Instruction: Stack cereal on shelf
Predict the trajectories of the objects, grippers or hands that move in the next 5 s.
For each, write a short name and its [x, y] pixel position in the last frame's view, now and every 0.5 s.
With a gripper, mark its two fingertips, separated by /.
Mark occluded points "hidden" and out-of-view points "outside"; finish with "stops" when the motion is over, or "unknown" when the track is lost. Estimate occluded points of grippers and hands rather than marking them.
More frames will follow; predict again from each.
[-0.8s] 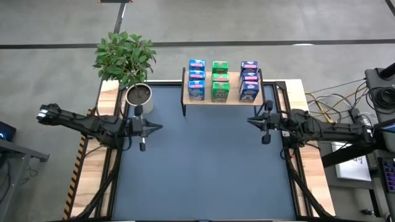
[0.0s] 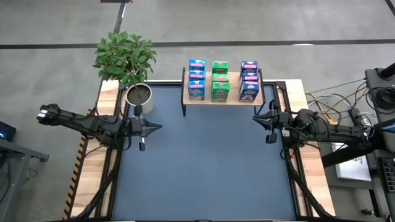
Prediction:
robot's left gripper: [162, 126]/[162, 126] [161, 126]/[161, 126] [158, 126]/[158, 126] [152, 124]/[152, 124] [151, 124]/[151, 124] [152, 125]/[152, 125] [155, 128]/[155, 128] stops

